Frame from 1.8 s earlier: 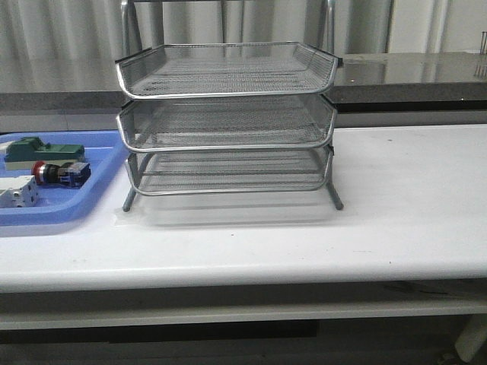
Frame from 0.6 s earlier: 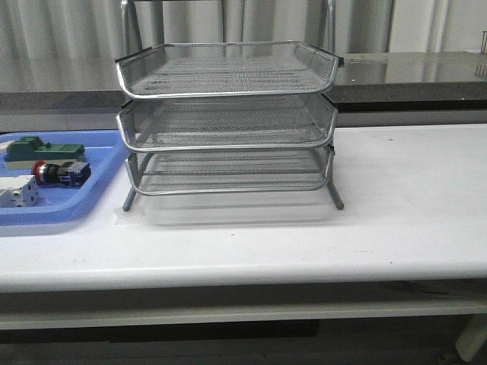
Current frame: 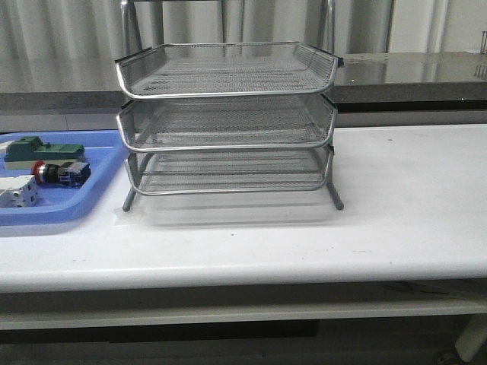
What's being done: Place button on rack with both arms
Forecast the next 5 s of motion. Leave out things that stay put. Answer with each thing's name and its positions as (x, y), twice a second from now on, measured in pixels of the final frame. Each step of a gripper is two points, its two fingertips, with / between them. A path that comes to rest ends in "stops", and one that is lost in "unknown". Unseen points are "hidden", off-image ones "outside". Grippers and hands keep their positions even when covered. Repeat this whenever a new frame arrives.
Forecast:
robot's right gripper: outside outside outside (421, 89)/(469, 120) (340, 107)/(380, 132) (333, 114)/(372, 139) (326, 103)/(363, 131) (331, 90)/(363, 122) (308, 116)/(336, 148) (293, 122)/(317, 153) (294, 137)/(308, 154)

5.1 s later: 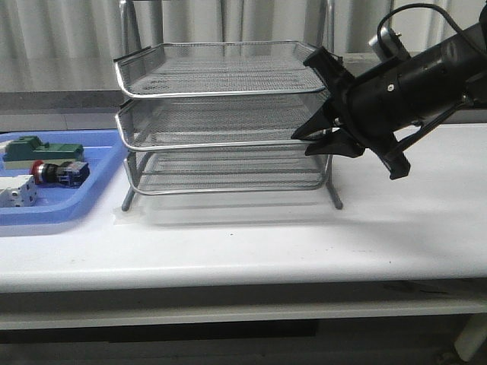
silver mesh tray: (226, 122) (224, 125) (224, 136) (223, 148) (221, 155) stops
robot's right gripper: (295, 137)/(305, 150) (294, 145)/(303, 157) (309, 180)/(321, 194) (323, 200)/(336, 215) (307, 196)/(338, 230) (334, 187)/(370, 211) (443, 167)/(485, 178) outside outside stops

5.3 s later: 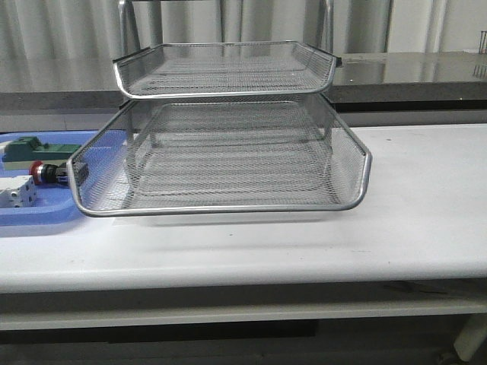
red-capped push button: (62, 173) (62, 173) (62, 173) (62, 173) (62, 173) (62, 173) (62, 173) (62, 173) (50, 150) (38, 126) (28, 87)
robot's left gripper: outside outside outside outside (17, 17)/(40, 41) (45, 109)/(59, 135) (57, 125)/(70, 151) (63, 141)/(76, 168) (65, 147)/(72, 162) (53, 113)/(58, 123) (14, 62)/(23, 70)

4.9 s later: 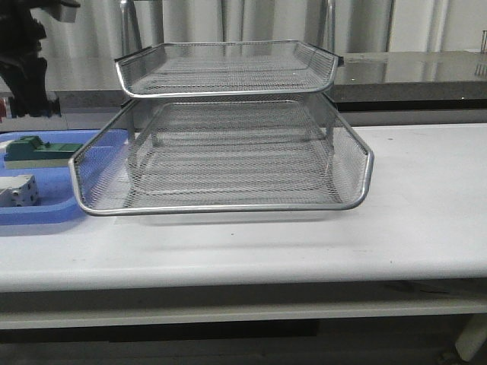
red-capped push button: (29, 107) (25, 47) hidden hidden hidden (275, 146) (280, 149) stops
robot's left gripper: (19, 81)/(27, 89) outside outside outside (204, 58)/(212, 62) (207, 67)/(220, 74) (199, 9)/(215, 14) outside outside outside outside

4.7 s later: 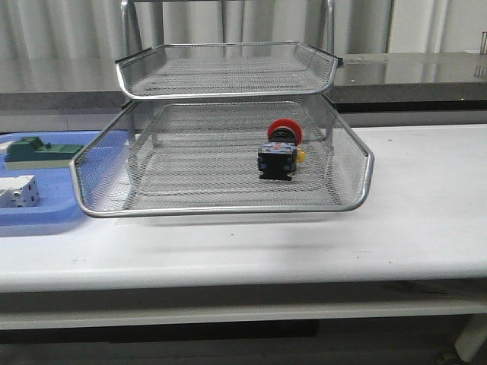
silver mesh tray: (221, 155) (221, 155) (221, 155) (221, 155) (221, 155) (221, 155) (221, 155) (221, 155) (221, 155) (226, 136) (227, 127)
robot's right gripper: outside outside outside outside outside outside (477, 155)/(477, 155) (322, 260)/(322, 260) (255, 253)/(255, 253) (254, 186)/(254, 186) (260, 160)/(260, 160)

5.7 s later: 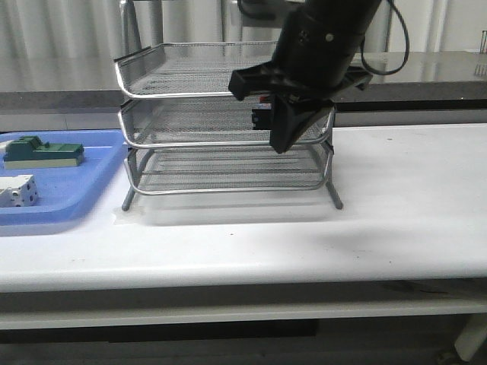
robot's right gripper: (276, 144)/(276, 144) (361, 63)/(361, 63) outside outside outside outside outside outside outside stops

